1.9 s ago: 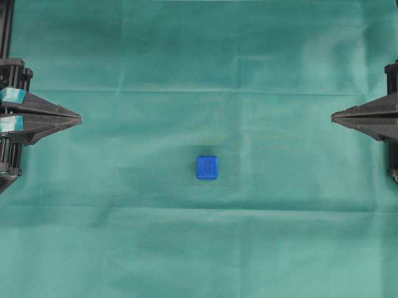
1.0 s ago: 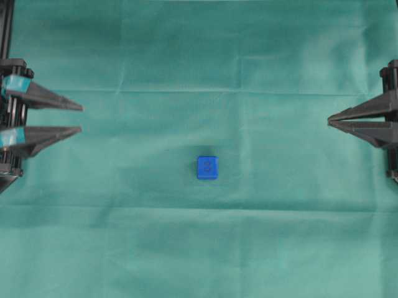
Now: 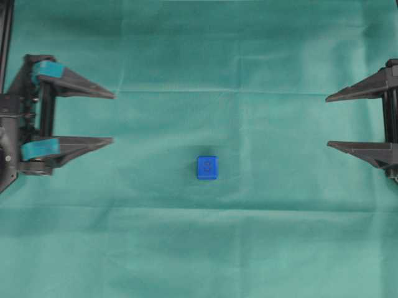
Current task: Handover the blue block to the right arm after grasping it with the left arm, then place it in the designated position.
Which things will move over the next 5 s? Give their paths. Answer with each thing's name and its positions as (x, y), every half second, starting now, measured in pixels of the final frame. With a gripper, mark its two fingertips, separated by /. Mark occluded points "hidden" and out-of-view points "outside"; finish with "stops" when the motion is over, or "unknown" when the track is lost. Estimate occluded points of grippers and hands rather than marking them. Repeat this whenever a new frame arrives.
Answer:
left gripper: (115, 96)/(114, 140) (166, 97)/(165, 141) (205, 99)/(205, 142) (208, 108)/(208, 150) (208, 113)/(209, 154) (208, 114)/(208, 154) (208, 114)/(208, 154) (208, 116)/(208, 155) (208, 126)/(208, 163) (208, 137)/(209, 171) (209, 146)/(210, 175)
right gripper: (325, 100)/(327, 143) (324, 100)/(326, 144) (323, 101)/(325, 144) (322, 101)/(324, 144) (322, 102)/(324, 145) (321, 102)/(323, 145) (321, 102)/(323, 145) (320, 103)/(322, 145) (318, 104)/(320, 146) stops

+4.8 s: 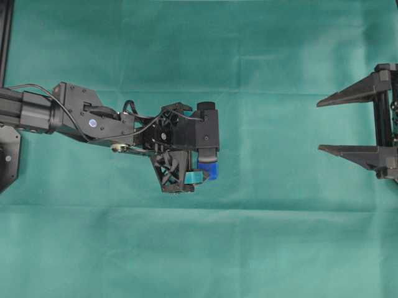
blue block: (207, 168) (207, 167) (207, 166) (207, 166) (203, 159) (200, 142) (196, 137) (196, 137) (196, 137) (197, 136) (198, 134)
left gripper: (208, 145)/(210, 175) (209, 148)/(210, 175) (210, 151)/(211, 175) (210, 155)/(211, 176) (206, 147)/(207, 171) (203, 126)/(206, 160) (199, 120)/(203, 158) (199, 120)/(203, 158) (199, 120)/(203, 158) (200, 119)/(205, 156) (202, 116)/(207, 154)

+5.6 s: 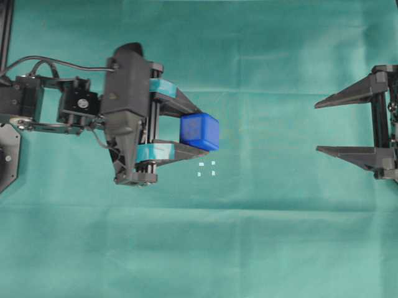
right gripper: (314, 106)/(316, 148) (314, 106)/(316, 148) (314, 105)/(316, 148) (314, 104)/(316, 147) (315, 105)/(315, 144) (317, 107)/(314, 140) (319, 110)/(313, 135) (319, 111)/(313, 134) (318, 111)/(312, 134) (317, 111)/(312, 134) (310, 112)/(306, 135)

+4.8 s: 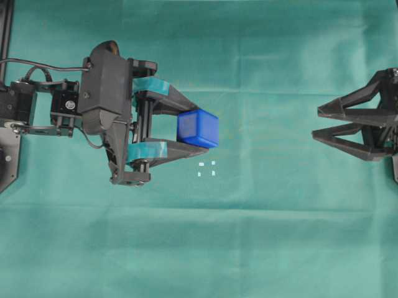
blue block: (198, 129) (198, 129) (198, 129) (197, 129) (197, 127) (199, 126) (209, 125) (219, 124) (229, 125) (241, 128) (243, 127)
left gripper: (202, 110)/(209, 150) (202, 110)/(209, 150) (202, 110)/(209, 150) (201, 110)/(208, 150) (201, 109)/(207, 148) (199, 108)/(206, 148) (196, 108)/(199, 149) (192, 108)/(193, 151) (187, 108)/(186, 152) (180, 107)/(178, 150) (178, 107)/(177, 150)
right gripper: (317, 111)/(312, 134) (301, 114)/(297, 137) (232, 117)/(238, 140) (182, 122)/(195, 143) (181, 122)/(193, 140) (182, 121)/(193, 138) (192, 120)/(202, 137) (201, 119)/(211, 137) (212, 117)/(221, 139) (224, 112)/(231, 145) (227, 110)/(232, 146)

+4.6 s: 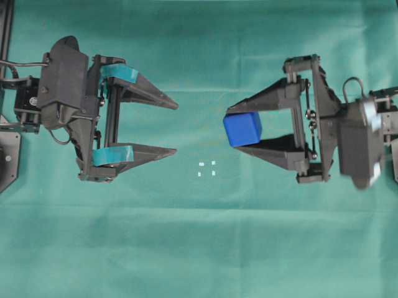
blue block: (243, 129) (243, 127) (243, 125) (243, 125) (243, 125) (244, 125) (251, 123) (256, 124) (251, 127) (242, 137) (221, 156)
right gripper: (226, 111)/(233, 147) (227, 110)/(232, 146) (228, 109)/(231, 146) (228, 109)/(231, 146) (228, 109)/(231, 146) (229, 108)/(231, 144) (237, 107)/(236, 141) (242, 108)/(241, 142) (238, 112)/(237, 145) (229, 123)/(228, 152) (209, 144)/(210, 170)

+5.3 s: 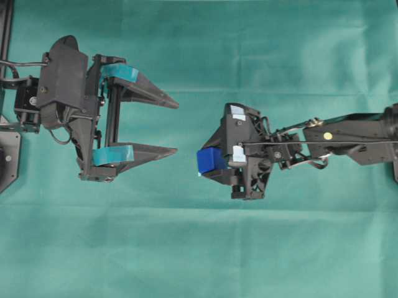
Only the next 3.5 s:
blue block: (212, 160) (203, 166) (200, 168) (204, 168) (208, 169) stops
right gripper: (200, 150)/(201, 175) (192, 157)/(193, 181) (190, 158)/(191, 182) (194, 148)/(194, 175) (197, 139)/(198, 168) (204, 127)/(204, 160) (220, 108)/(219, 145) (237, 89)/(235, 130)

